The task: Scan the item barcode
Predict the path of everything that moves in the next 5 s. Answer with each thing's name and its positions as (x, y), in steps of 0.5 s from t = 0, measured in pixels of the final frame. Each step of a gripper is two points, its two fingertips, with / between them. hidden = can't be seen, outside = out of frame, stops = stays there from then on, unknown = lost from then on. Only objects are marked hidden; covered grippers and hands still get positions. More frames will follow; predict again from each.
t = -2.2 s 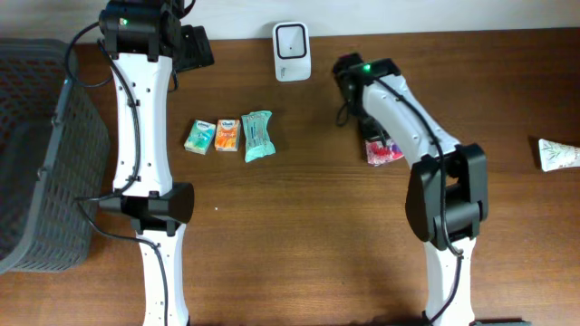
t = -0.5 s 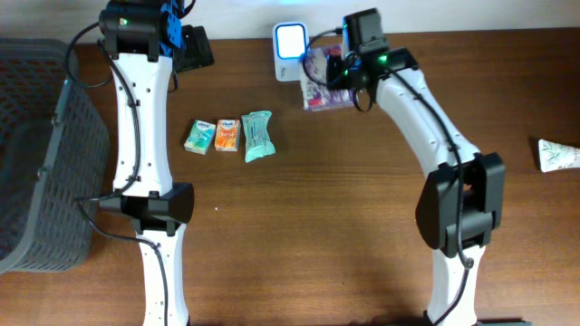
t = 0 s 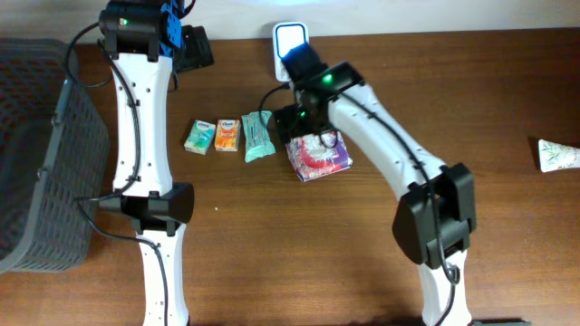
purple and red soft pack: (318, 151) (310, 134) (307, 93) (305, 48) (383, 55) (541, 119) stops
teal wipes pouch: (258, 136) (258, 136) (258, 136) (258, 136) (258, 136) (258, 136) (258, 136) (297, 144) (320, 150) (324, 153) (328, 157)
robot's right gripper: (283, 134)/(319, 125) (325, 139)/(325, 139) (291, 10)/(291, 10) (317, 1)/(317, 1) (476, 72)/(476, 72) (537, 62)/(548, 88) (246, 132)/(274, 131) (312, 148)/(344, 148) (301, 141)/(326, 137) (313, 135)/(313, 135) (322, 160)/(324, 162)

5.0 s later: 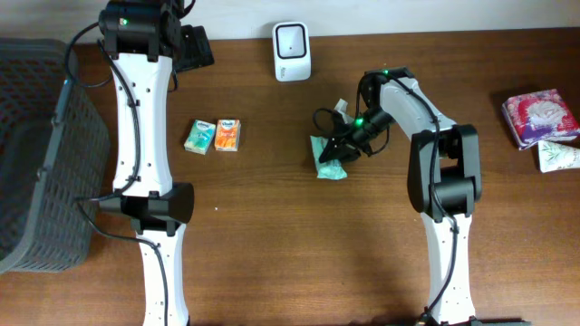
teal wipes pouch: (328, 157) (331, 159) (337, 152) (340, 151) (342, 151) (343, 150) (343, 150) (344, 146) (348, 142) (356, 150) (363, 158)
robot's right gripper: (322, 161)/(324, 162) (317, 151)/(339, 146) (322, 178)/(336, 167) (325, 156)/(338, 144) (330, 145)/(330, 145) (387, 135)/(397, 144) (380, 133)/(402, 148) (373, 117)/(373, 117) (323, 143)/(352, 140) (339, 135)/(351, 142) (398, 150)/(399, 150)

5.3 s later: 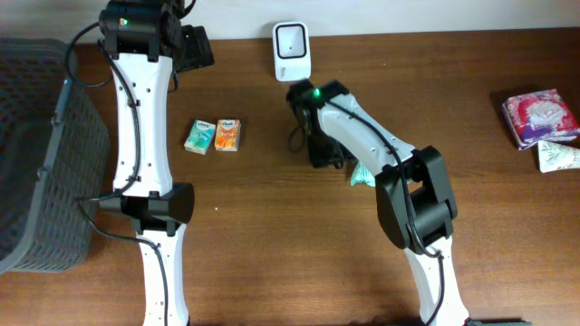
teal wipes pouch: (368, 163) (362, 162) (330, 156) (321, 155) (325, 149) (331, 139) (312, 119) (289, 108) (398, 160) (354, 141) (330, 61)
robot's right gripper: (328, 163)/(351, 159) (371, 156)/(389, 162) (327, 140)/(345, 144) (331, 181)/(331, 181) (311, 180)/(311, 180) (344, 129)/(366, 143) (333, 133)/(333, 133) (304, 110)/(304, 110) (416, 159)/(416, 159) (330, 134)/(368, 128) (344, 127)/(345, 127)

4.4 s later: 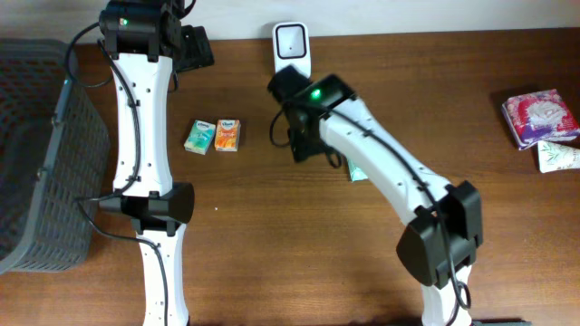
teal wipes pouch: (359, 157) (335, 77) (311, 20) (340, 56) (466, 120) (535, 187) hidden (532, 191) stops
orange tissue pack: (227, 135) (227, 135) (227, 135) (227, 135) (227, 135) (227, 135) (227, 135) (227, 135) (227, 135) (227, 135) (245, 136)
robot's left gripper: (151, 69)/(199, 57) (151, 69)/(199, 57) (151, 69)/(199, 57) (151, 69)/(199, 57) (151, 69)/(200, 57) (151, 69)/(200, 57) (151, 69)/(199, 57) (151, 69)/(199, 57) (151, 69)/(199, 57) (241, 109)/(275, 108) (229, 124)/(252, 124)
robot's right gripper: (310, 152)/(347, 143) (354, 154)/(355, 154) (292, 15)/(293, 15) (293, 50)/(294, 50) (513, 123)/(513, 124) (472, 123)/(504, 152) (385, 119)/(423, 132) (293, 82)/(329, 86) (408, 99)/(449, 112) (416, 99)/(456, 113) (416, 99)/(456, 113)

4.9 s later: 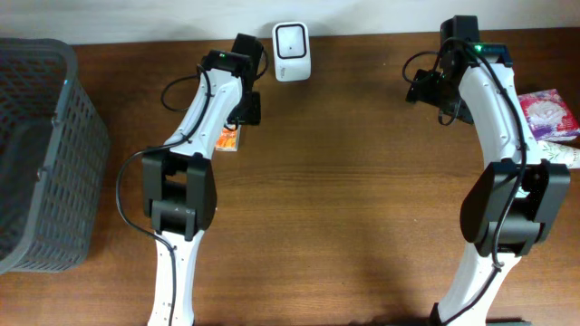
orange tissue pack: (227, 135) (314, 139) (324, 138) (336, 142) (355, 149) (355, 150) (353, 150) (330, 140) (312, 134) hidden hidden
green tissue pack: hidden (200, 137) (200, 137) (252, 139) (331, 142) stops
robot's left gripper: (226, 122)/(248, 122) (327, 131)/(340, 129) (188, 105)/(209, 100) (218, 136)/(238, 133) (290, 104)/(318, 94) (187, 95)/(227, 80) stops
robot's right gripper: (416, 99)/(456, 113) (416, 99)/(456, 113) (416, 99)/(456, 113) (416, 99)/(456, 113) (416, 99)/(456, 113) (386, 114)/(424, 131) (355, 148)/(365, 156) (347, 131)/(347, 131) (316, 137)/(316, 137) (342, 80)/(342, 80) (307, 16)/(307, 16)

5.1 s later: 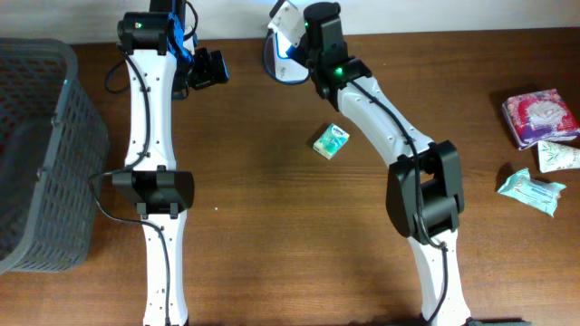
orange tissue pack: hidden hidden hidden (505, 147) hidden (479, 147) stops
green tissue pack: (331, 141) (331, 141) (331, 141) (331, 141) (330, 141) (322, 128) (304, 100) hidden hidden hidden (492, 126)
robot's right gripper: (297, 22)/(298, 22) (312, 32)/(312, 32) (507, 106)/(507, 106) (416, 91)/(448, 103) (326, 119)/(352, 126) (330, 143)/(330, 143) (304, 99)/(304, 99) (309, 94)/(309, 94) (295, 12)/(295, 12) (321, 35)/(321, 35) (488, 114)/(530, 122)

